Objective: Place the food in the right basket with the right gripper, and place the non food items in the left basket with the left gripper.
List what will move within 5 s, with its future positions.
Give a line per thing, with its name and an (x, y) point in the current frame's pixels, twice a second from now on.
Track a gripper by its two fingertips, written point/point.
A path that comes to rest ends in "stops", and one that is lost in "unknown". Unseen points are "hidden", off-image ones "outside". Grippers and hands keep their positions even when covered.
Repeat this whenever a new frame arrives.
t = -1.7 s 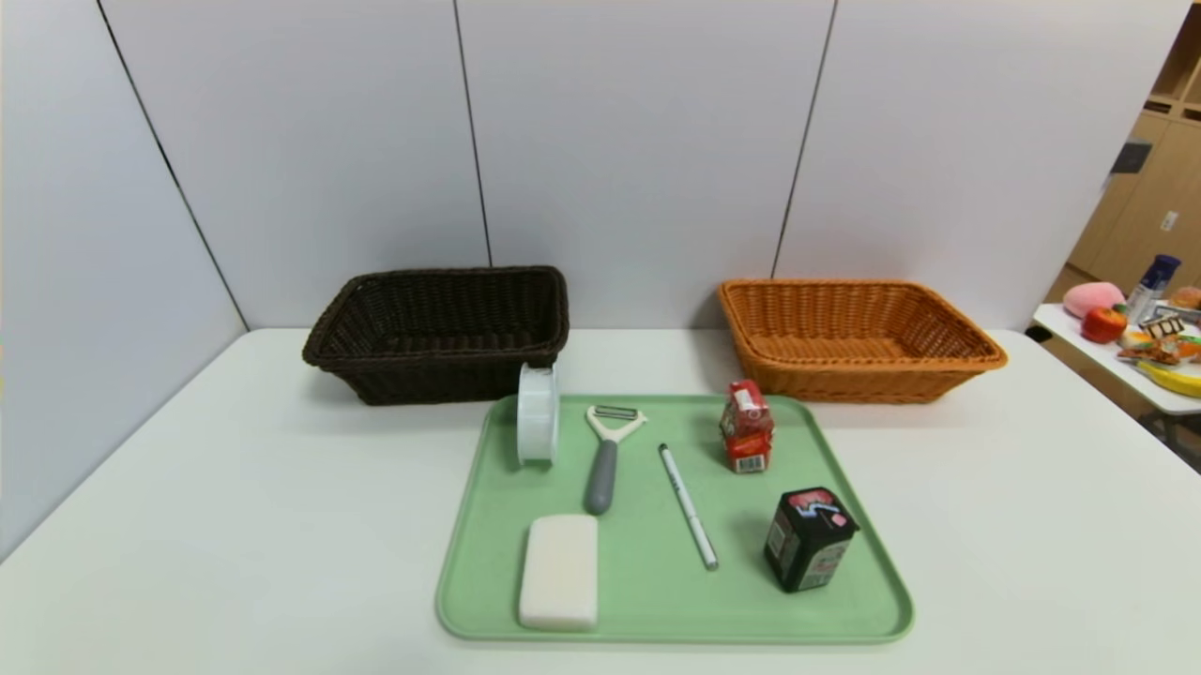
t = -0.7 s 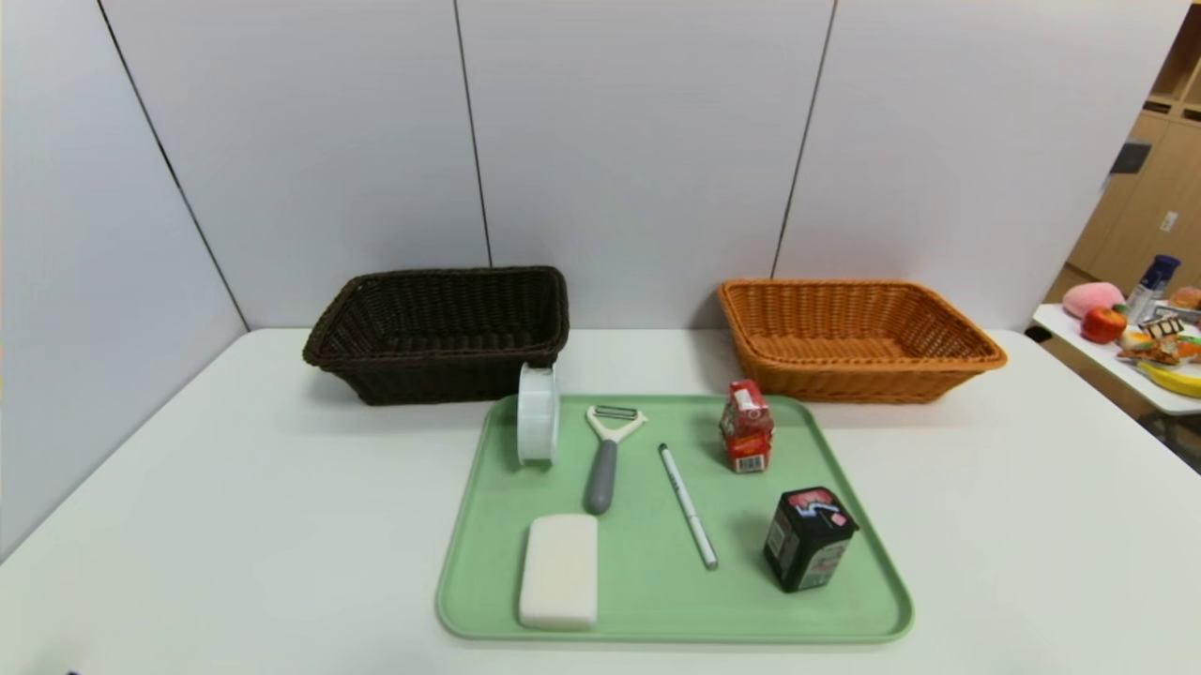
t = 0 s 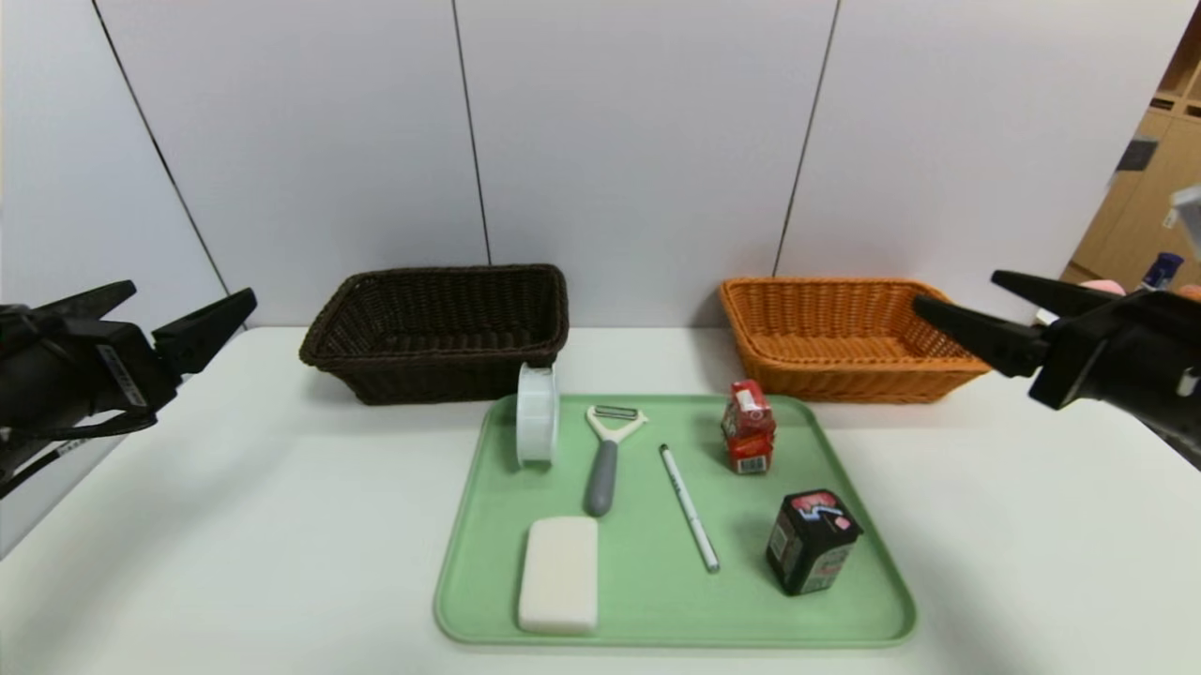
black gum box: (811, 540) (811, 540) (811, 540) (811, 540) (812, 540) (821, 518) (862, 410) (903, 302) (955, 201) (936, 233) (908, 283)
robot's left gripper: (129, 296)/(239, 300) (174, 330)/(275, 331) (177, 332)/(275, 328) (174, 331)/(273, 328) (169, 331)/(269, 328) (168, 334)/(268, 331) (168, 336)/(268, 333) (168, 341)/(268, 338) stops
robot's right gripper: (954, 289)/(1032, 268) (861, 432)/(896, 370) (832, 541)/(859, 474) (782, 565)/(806, 494) (768, 547)/(793, 479) (775, 529)/(793, 482) (786, 527)/(796, 500) (802, 420)/(815, 397) (942, 184)/(968, 179) (932, 231)/(963, 227) (891, 284)/(919, 281)

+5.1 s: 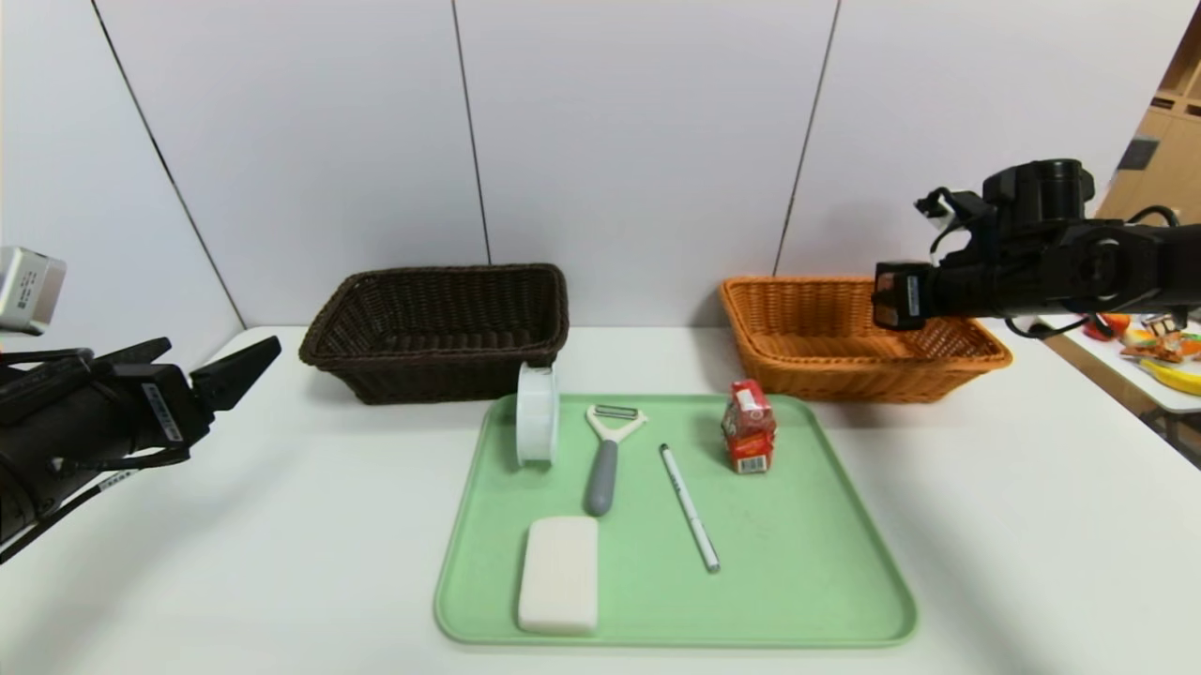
black gum box: (903, 294) (895, 313) (895, 331) stops
robot's right gripper: (892, 289)/(921, 286) (888, 306)/(917, 303) (880, 317)/(922, 312) (879, 287)/(941, 282) (843, 227)/(917, 222) (767, 360)/(835, 340) (731, 430)/(801, 400) (725, 422)/(796, 399) (730, 404)/(795, 388) (742, 408)/(762, 403) (735, 403)/(747, 400)

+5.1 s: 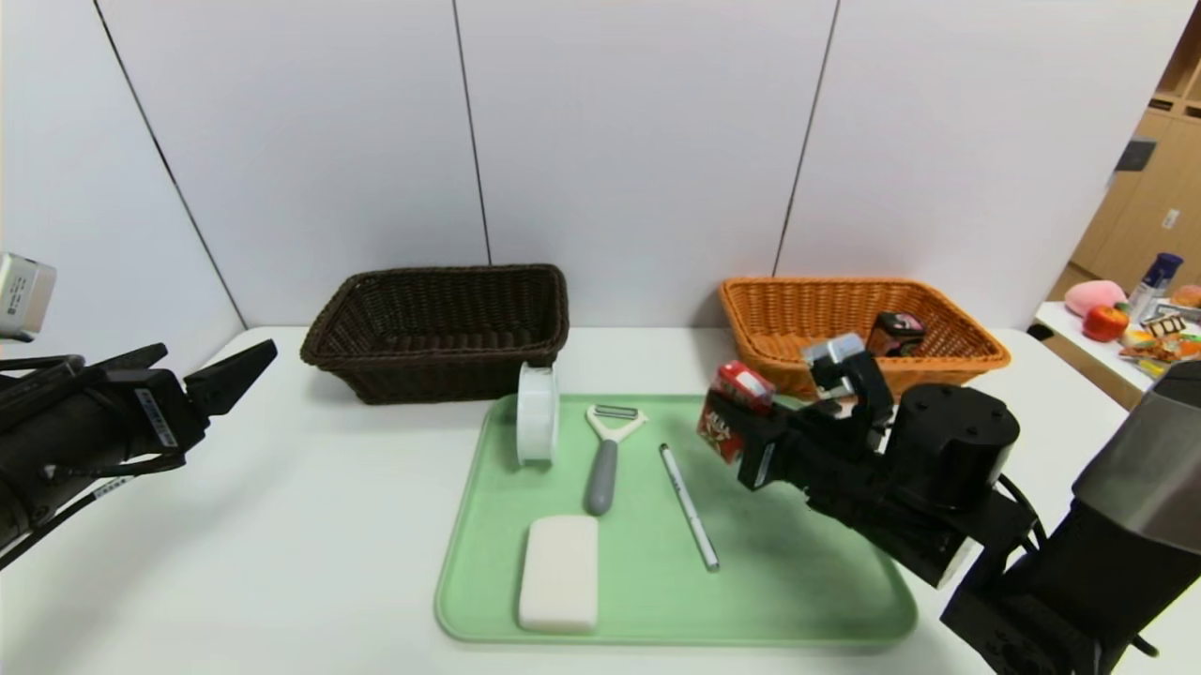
red drink carton: (736, 412) (767, 285) (844, 233) (829, 284) (816, 308) (808, 325) (809, 327) (811, 328) hidden hidden (811, 328)
robot's right gripper: (730, 394)/(742, 390) (765, 248)/(778, 246) (846, 209)/(859, 209) (821, 265)/(833, 263) (800, 289)/(811, 288) (795, 304)/(820, 301) (792, 270)/(843, 266) (709, 252)/(780, 237) (697, 440)/(770, 396) (674, 511)/(744, 458) (666, 519)/(734, 468)

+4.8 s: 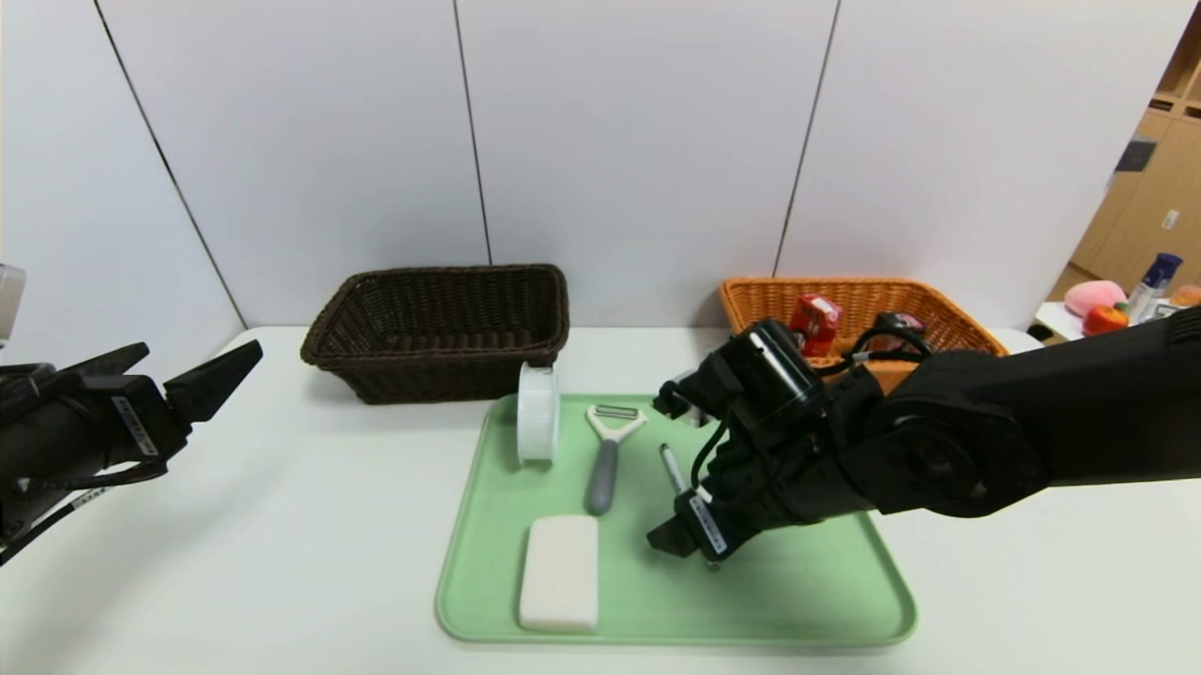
white pen: (689, 506) (689, 506) (690, 499) (686, 485) (624, 392) (561, 298) (507, 217) hidden hidden hidden hidden
robot's left gripper: (147, 356)/(249, 351) (147, 358)/(249, 353) (147, 358)/(249, 352) (147, 359)/(249, 353) (147, 364)/(250, 359) (147, 364)/(250, 359) (154, 382)/(255, 376) (154, 388)/(255, 382) (153, 386)/(254, 380) (152, 384)/(253, 378) (149, 371)/(250, 363)
robot's right gripper: (665, 520)/(734, 468) (672, 505)/(720, 470) (696, 490)/(699, 488) (698, 474)/(700, 472) (687, 319)/(690, 317) (581, 177)/(584, 177) (518, 218)/(521, 217) (499, 235)/(501, 234) (500, 268)/(512, 262) (483, 265)/(533, 243) (569, 161)/(642, 136)

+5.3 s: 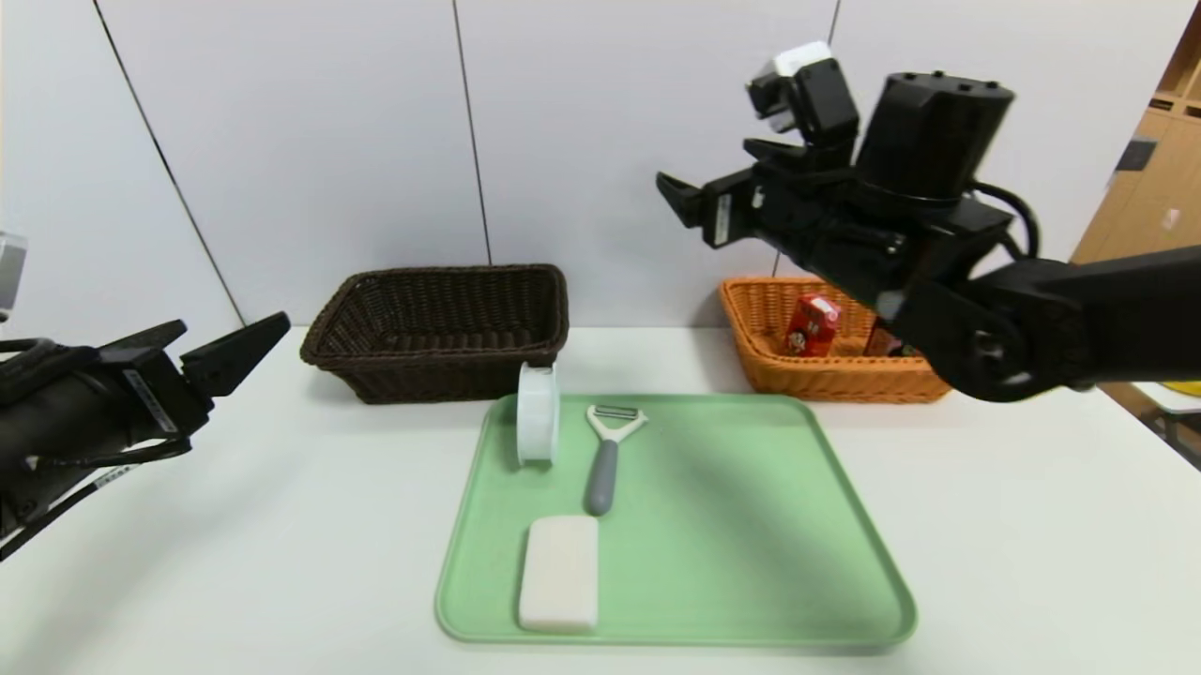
white tape spool: (539, 414) (539, 414) (539, 414) hidden hidden (539, 414) (538, 414) (537, 414) (535, 416) (535, 377) (469, 258)
robot's left gripper: (190, 331)/(283, 322) (398, 334)/(493, 343) (487, 353)/(584, 376) (476, 411)/(572, 434) (482, 410)/(572, 429) (505, 406)/(590, 418) (502, 408)/(585, 420) (520, 402)/(565, 408) (529, 405)/(556, 408) (534, 369)/(564, 374) (470, 247)/(500, 249)
robot's right gripper: (684, 168)/(769, 139) (858, 295)/(958, 264) (919, 319)/(1029, 287) (924, 336)/(1033, 304) (923, 337)/(1033, 305) (921, 347)/(1030, 315) (917, 358)/(1024, 325) (916, 362)/(1021, 329) (915, 368)/(1020, 334) (912, 374)/(1016, 340) (912, 381)/(1015, 346)

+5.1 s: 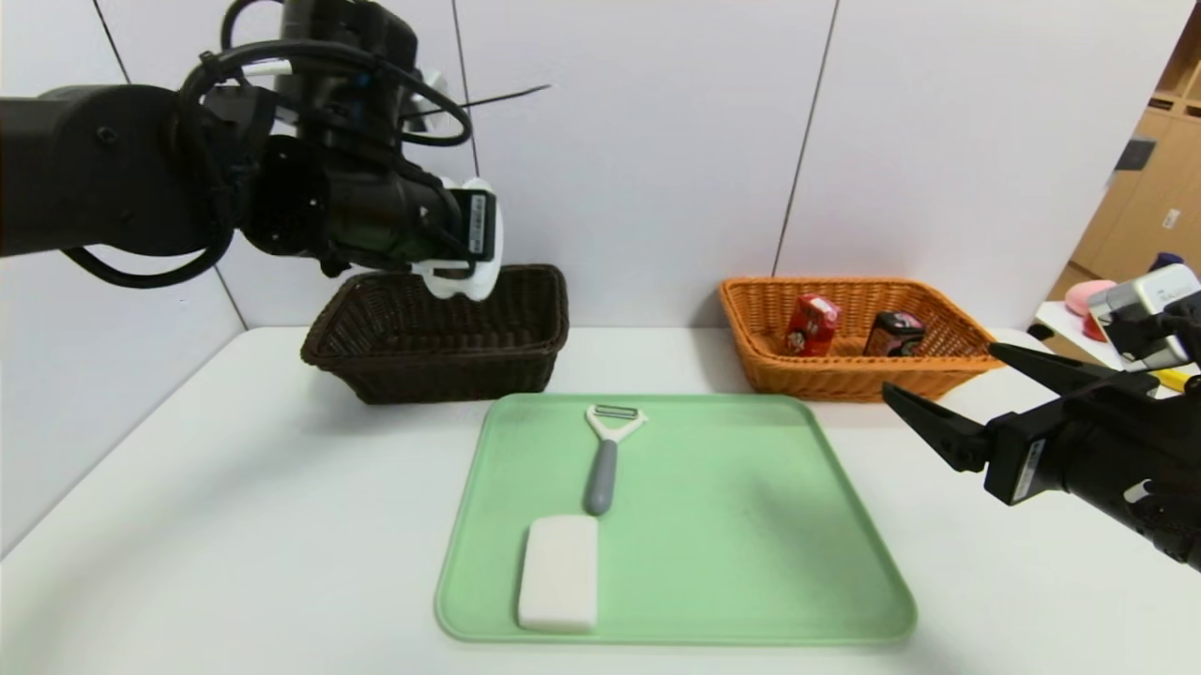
white tape spool: (458, 240) (401, 257) (387, 311) (383, 318) (379, 325) (377, 328) (377, 328) hidden hidden (377, 328) (377, 328)
robot's left gripper: (453, 228)/(483, 230) (393, 253)/(419, 254) (378, 298)/(402, 299) (364, 303)/(409, 304) (330, 225)/(398, 229) (384, 168)/(471, 176) (432, 368)/(537, 365) (451, 475)/(564, 458) (487, 526)/(606, 523) (487, 577)/(606, 582) (504, 579)/(616, 583)

